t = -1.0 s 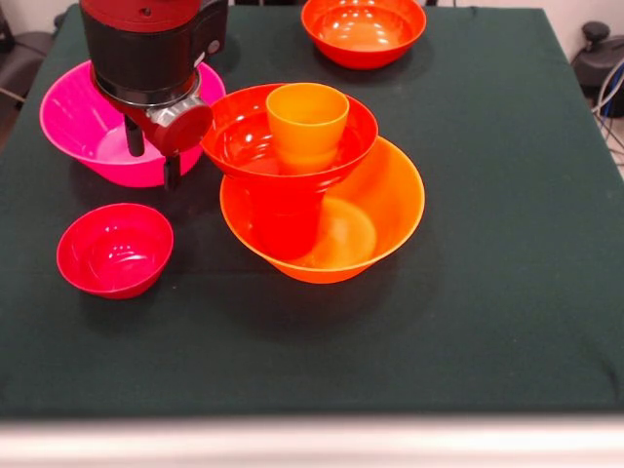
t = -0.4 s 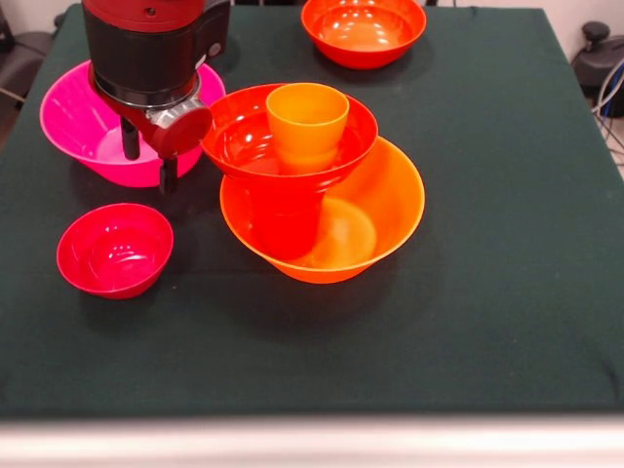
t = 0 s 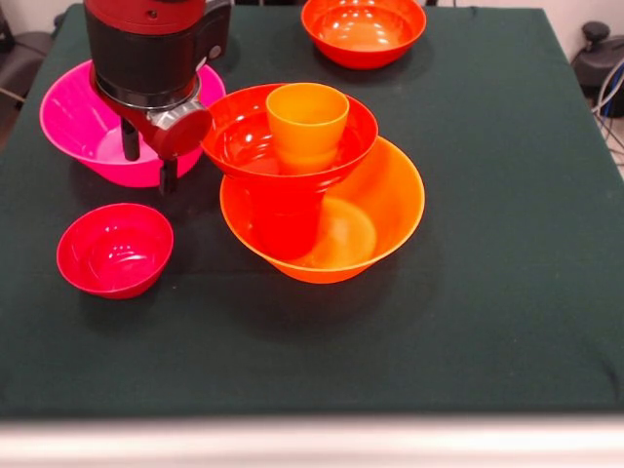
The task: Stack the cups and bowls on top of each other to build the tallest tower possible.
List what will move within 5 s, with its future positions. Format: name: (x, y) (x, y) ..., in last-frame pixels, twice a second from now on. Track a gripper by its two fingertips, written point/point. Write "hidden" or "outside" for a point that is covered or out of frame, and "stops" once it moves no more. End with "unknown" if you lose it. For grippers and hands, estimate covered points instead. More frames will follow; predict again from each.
robot gripper: (132, 159)/(168, 192) (141, 158)/(173, 189) (147, 167)/(158, 176) (145, 164)/(157, 175) (137, 153)/(163, 180) (125, 142)/(157, 175) (109, 129)/(137, 162) (88, 121)/(114, 156) (84, 130)/(109, 164) (85, 135)/(110, 170) (88, 146)/(104, 169)

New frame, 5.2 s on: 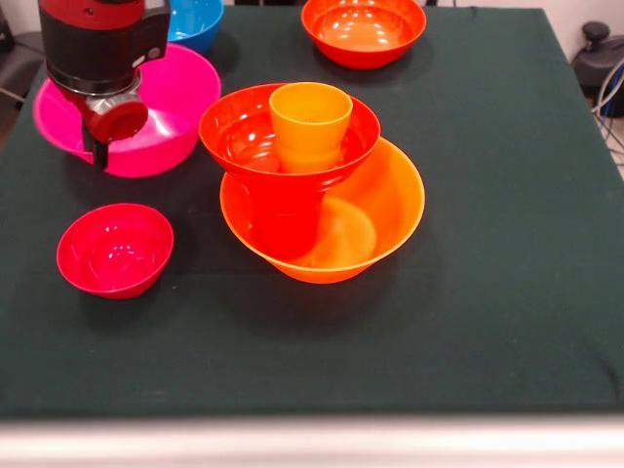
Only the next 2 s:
large pink bowl: (127, 109) (69, 94) (69, 92) (89, 94) (108, 104)
robot gripper: (90, 151)/(100, 168) (94, 156)/(103, 167) (94, 156)/(103, 167) (97, 132)/(107, 143) (86, 113)/(109, 144)

